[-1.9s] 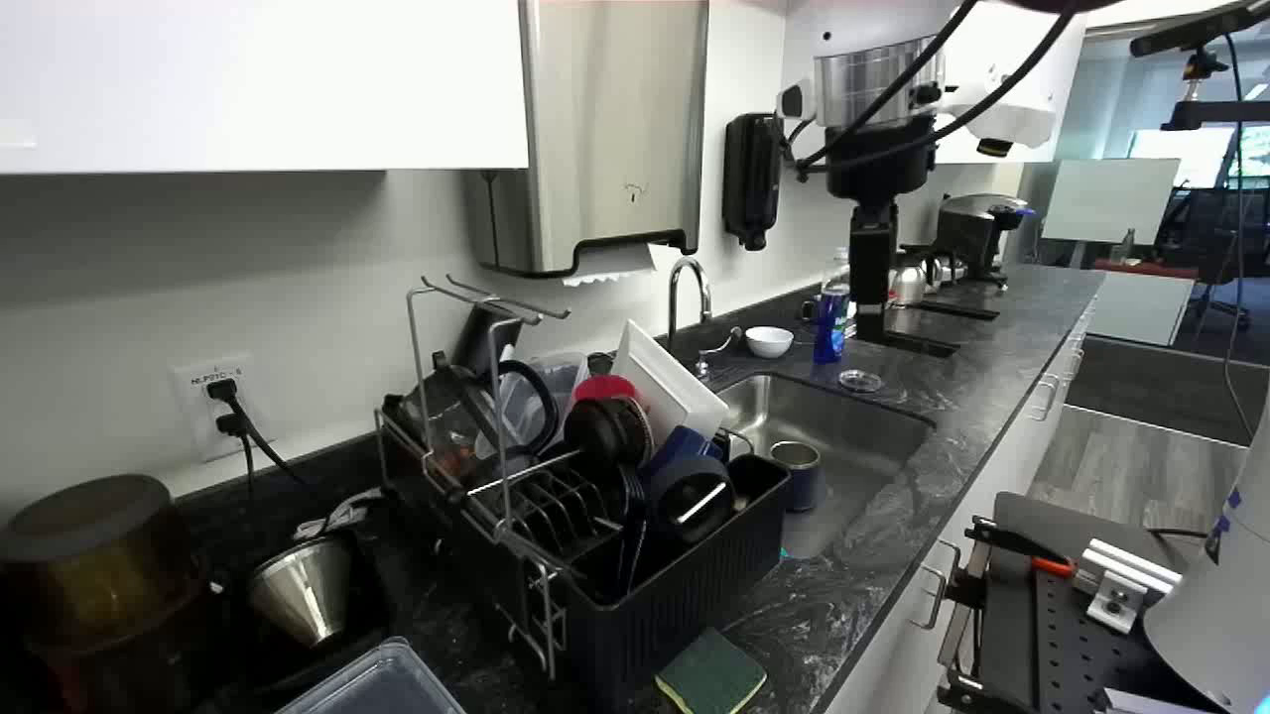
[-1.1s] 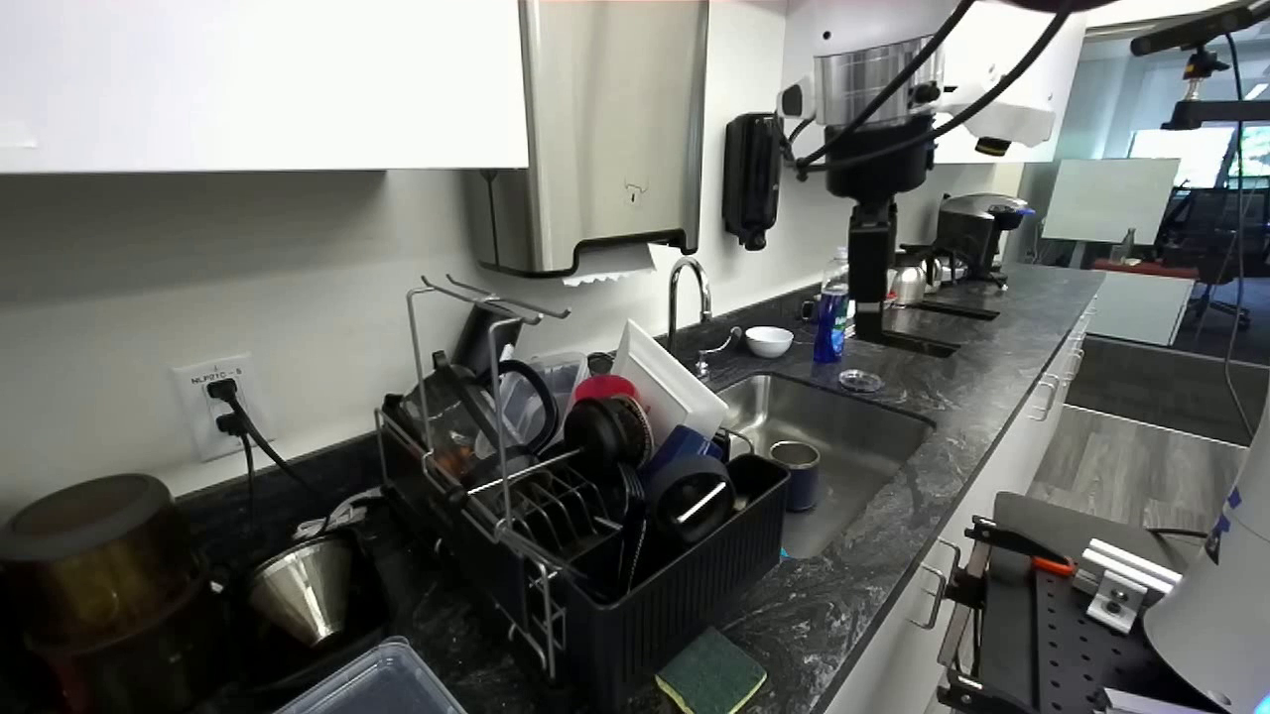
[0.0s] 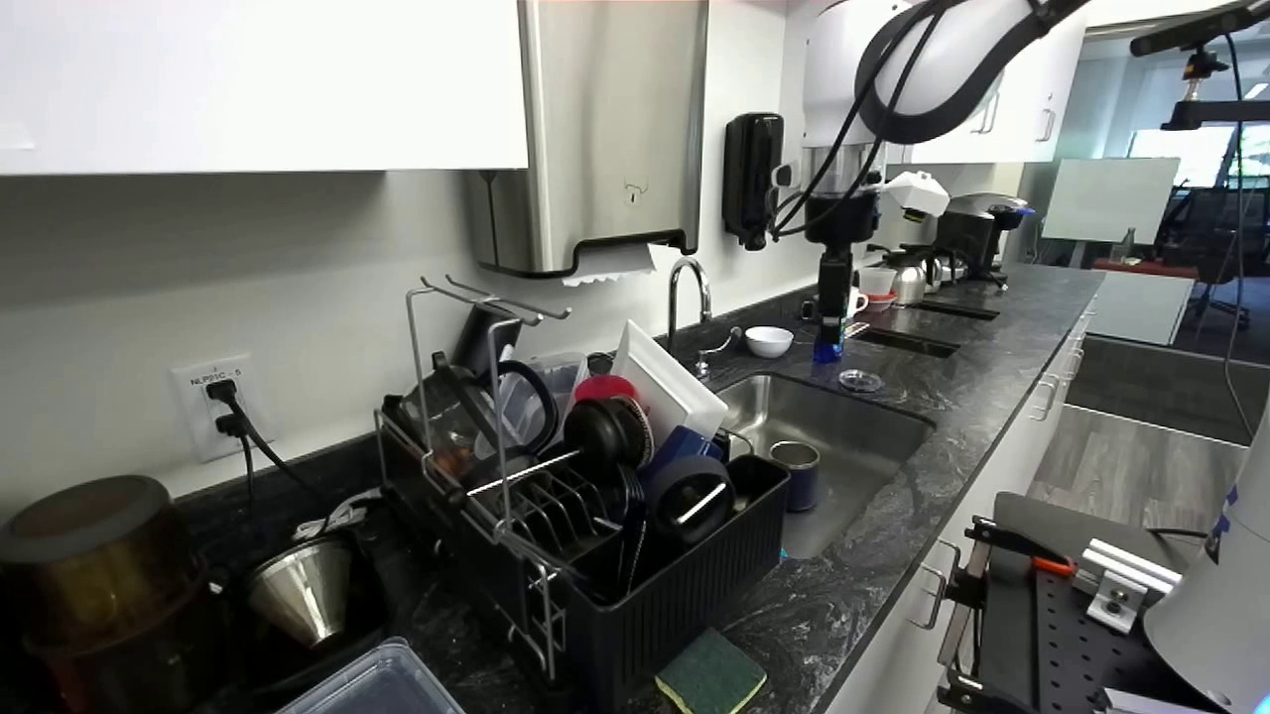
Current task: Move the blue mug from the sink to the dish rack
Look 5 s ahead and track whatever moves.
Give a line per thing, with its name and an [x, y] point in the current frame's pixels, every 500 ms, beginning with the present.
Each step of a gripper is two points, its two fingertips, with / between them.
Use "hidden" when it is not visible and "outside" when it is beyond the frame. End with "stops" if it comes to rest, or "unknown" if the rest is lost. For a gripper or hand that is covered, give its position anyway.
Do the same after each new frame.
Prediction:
gripper: [832, 316]/[829, 341] [843, 337]/[861, 361] [851, 351]/[873, 375] [850, 351]/[873, 374] [847, 352]/[872, 375] [825, 386]/[852, 407] [810, 410]/[839, 428] [811, 433]/[842, 450] [806, 452]/[838, 468] stops

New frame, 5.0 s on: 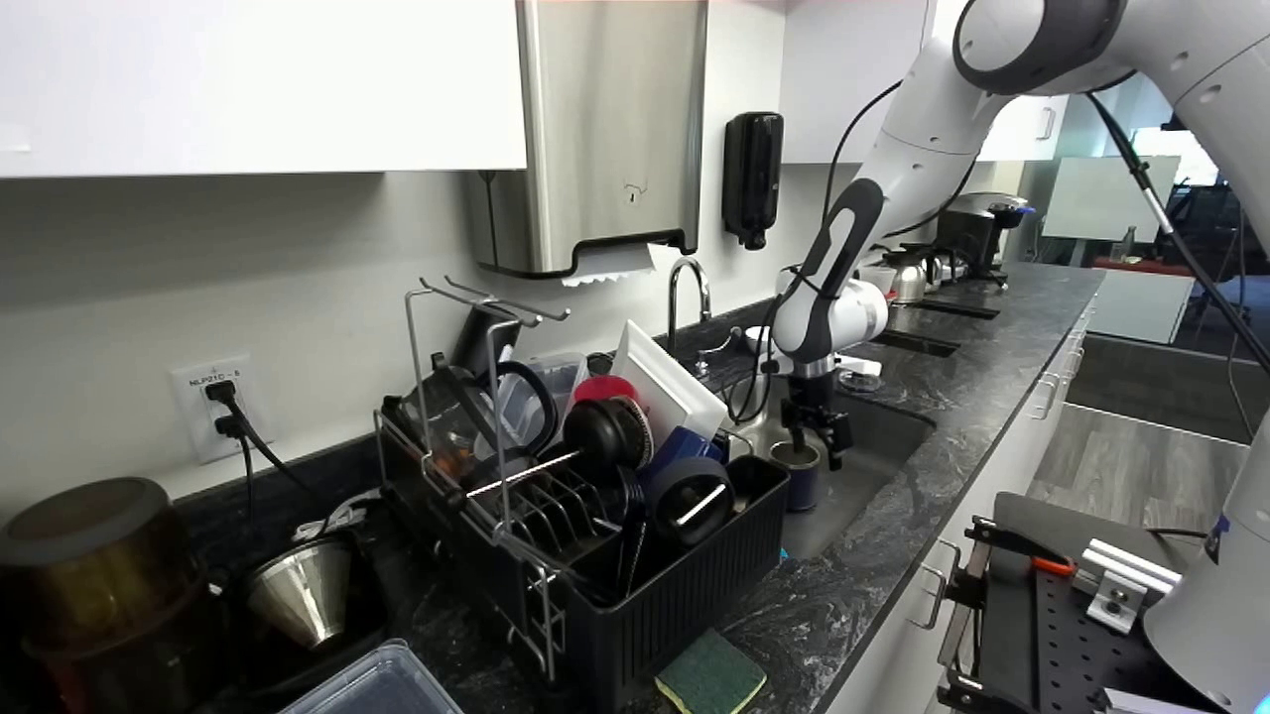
blue mug: [794, 476] [793, 476] [792, 476] [792, 474] [792, 466] [808, 444] [822, 415] [823, 382] [853, 375] [864, 368] [855, 361]
gripper: [800, 452]/[835, 468] [797, 463]/[831, 479] [796, 473]/[824, 487] [803, 481]/[812, 486] [803, 474]/[806, 475] [827, 452]/[829, 454] [831, 418]/[833, 420] [837, 382]/[839, 384] [886, 376]/[890, 378] [895, 369]/[899, 370] [890, 358]/[894, 359]

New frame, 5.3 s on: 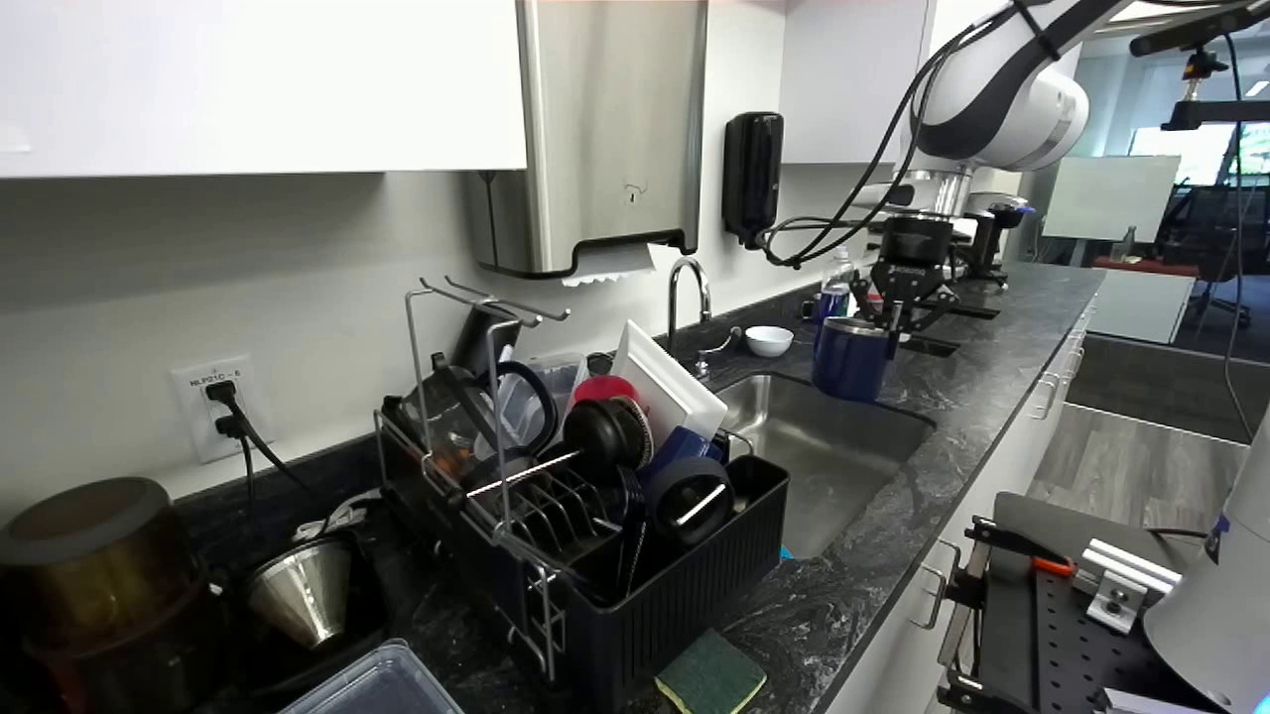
blue mug: [849, 359] [850, 359] [851, 358] [850, 358] [838, 356] [812, 336] [792, 323] [739, 331] [687, 339] [651, 342] [634, 335]
gripper: [884, 357]/[889, 358] [877, 357]/[882, 358] [887, 350]/[893, 351] [887, 350]/[893, 350] [876, 353]/[882, 353] [854, 335]/[861, 336] [857, 322]/[865, 324] [815, 317]/[824, 319] [731, 335]/[738, 336] [708, 351]/[715, 352] [684, 331]/[690, 331]

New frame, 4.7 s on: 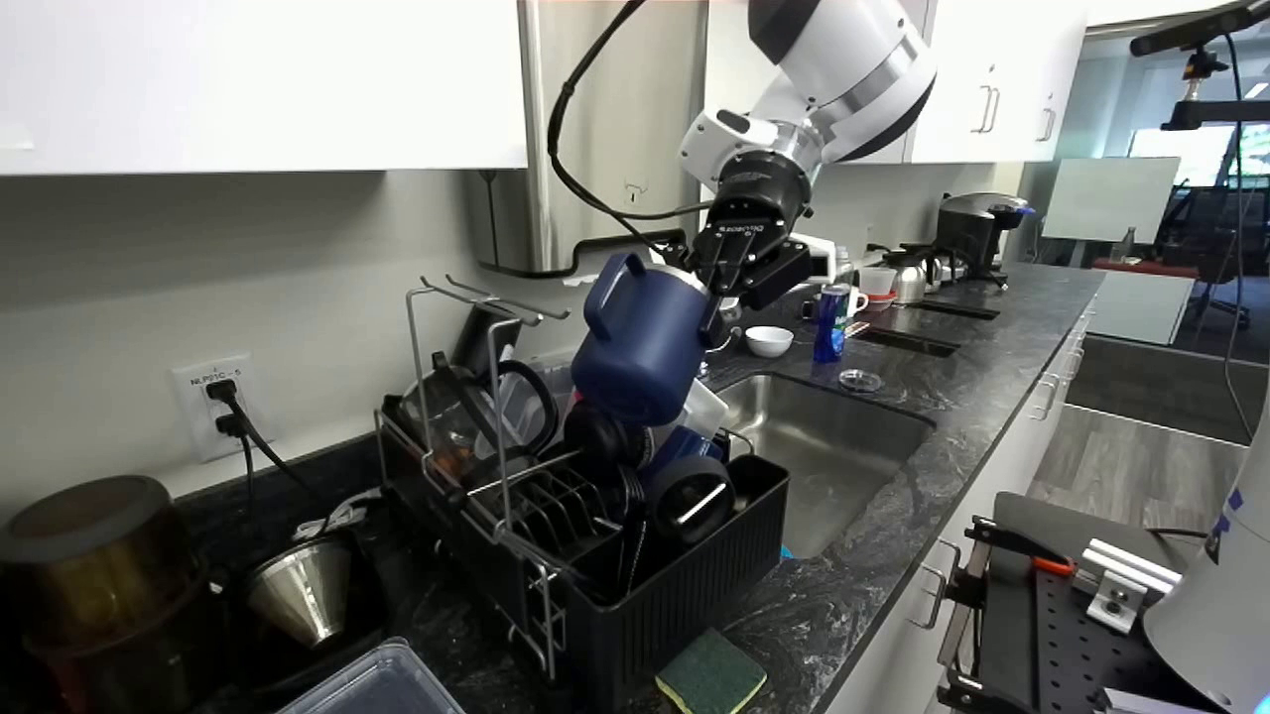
blue mug: [643, 341] [627, 333] [621, 359] [614, 350] [609, 346] [619, 355] [618, 351] [612, 338] [609, 346] [600, 362] [574, 392]
gripper: [697, 343]/[704, 344] [677, 334]/[684, 334] [668, 355]/[675, 355] [656, 343]/[662, 343] [656, 342]/[662, 342] [665, 350]/[671, 350] [667, 351]/[673, 351] [654, 330]/[659, 330] [652, 346]/[658, 345] [649, 349]/[654, 349] [642, 350]/[676, 348]

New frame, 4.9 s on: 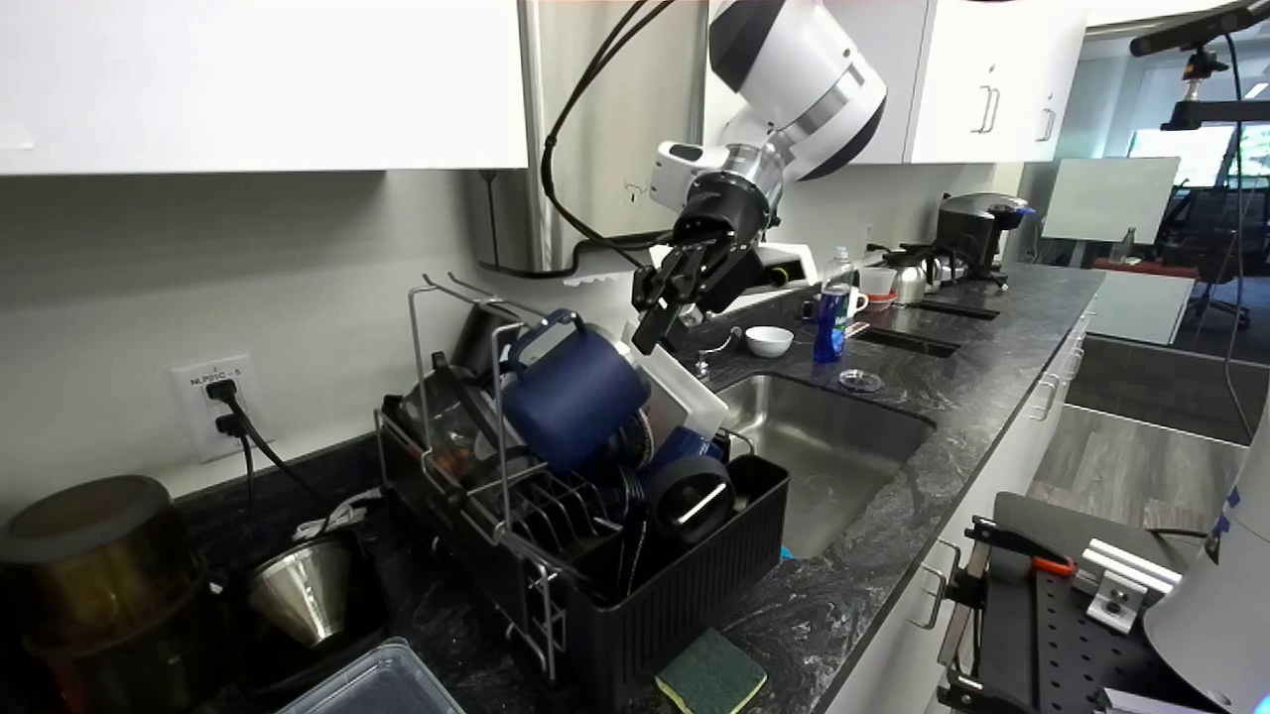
gripper: [645, 351]/[667, 350] [641, 345]/[705, 340] [680, 293]/[760, 287] [755, 187]/[837, 188] [778, 214]/[824, 219] [784, 264]/[809, 275] [788, 303]/[798, 317] [789, 330]/[799, 346] [801, 359]/[809, 378] [800, 357]/[808, 375] [796, 349]/[803, 367]

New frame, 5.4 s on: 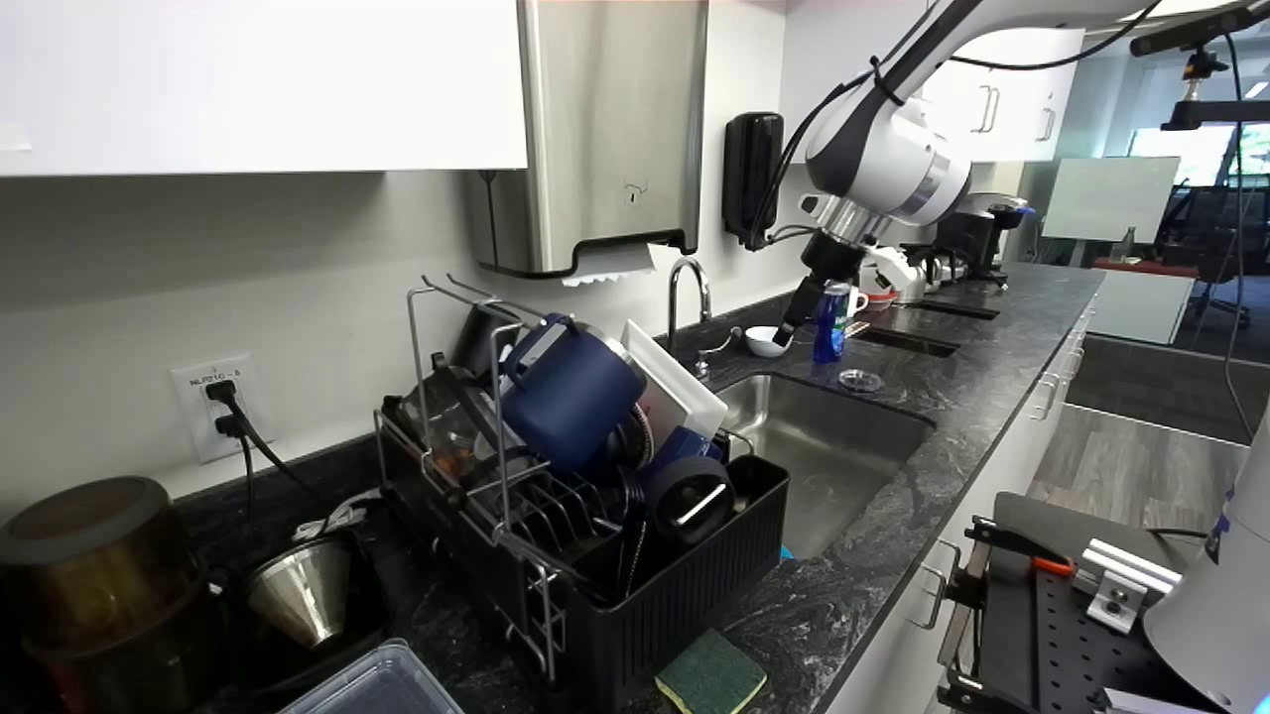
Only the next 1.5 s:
gripper: [789, 327]/[781, 344] [792, 326]/[771, 339] [824, 364]/[811, 379] [848, 340]/[838, 356]

